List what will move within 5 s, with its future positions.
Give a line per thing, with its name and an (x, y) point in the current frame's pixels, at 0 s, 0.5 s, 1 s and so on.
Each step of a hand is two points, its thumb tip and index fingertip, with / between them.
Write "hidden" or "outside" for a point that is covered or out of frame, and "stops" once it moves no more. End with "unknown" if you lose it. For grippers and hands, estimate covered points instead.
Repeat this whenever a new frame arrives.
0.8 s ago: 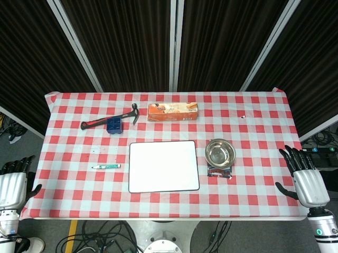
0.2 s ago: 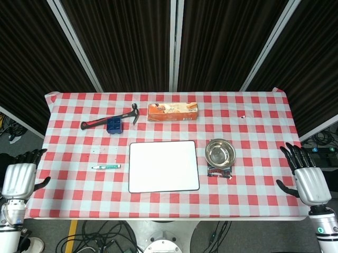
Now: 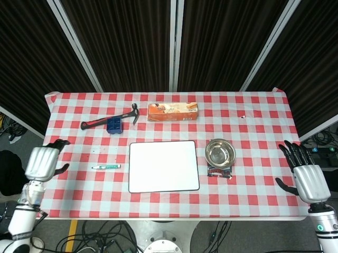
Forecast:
green and white marker: (107, 167) (107, 167) (107, 166) (107, 166) (107, 166) (116, 164) (140, 165) (149, 166) (156, 164) (162, 162) (157, 161)
left robot hand: (69, 164)/(69, 143) (110, 166)/(114, 152) (112, 168)/(115, 160) (112, 168)/(115, 162) (112, 168)/(116, 162) (121, 166)/(122, 159) (145, 167)/(145, 160) (154, 168)/(154, 161) (161, 166)/(162, 159) (167, 164)/(167, 157) (163, 162)/(163, 156)
right robot hand: (276, 179)/(279, 145) (280, 179)/(284, 144) (282, 180)/(286, 146) (283, 180)/(287, 146) (283, 181)/(287, 146) (283, 181)/(287, 147) (283, 182)/(287, 147) (284, 182)/(288, 147) (286, 182)/(290, 148) stops

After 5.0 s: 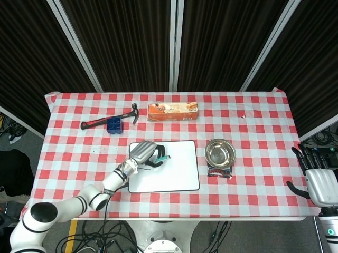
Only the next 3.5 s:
green and white marker: (157, 161) (152, 171) (155, 166) (157, 164) (168, 172) (145, 148) (108, 152) (106, 151)
left robot hand: (163, 162)/(163, 156) (157, 173)/(158, 167) (160, 168)/(160, 161) (162, 166)/(162, 159) (174, 174)/(174, 168) (150, 150)/(150, 143) (113, 154)/(115, 147) (103, 151)/(106, 127)

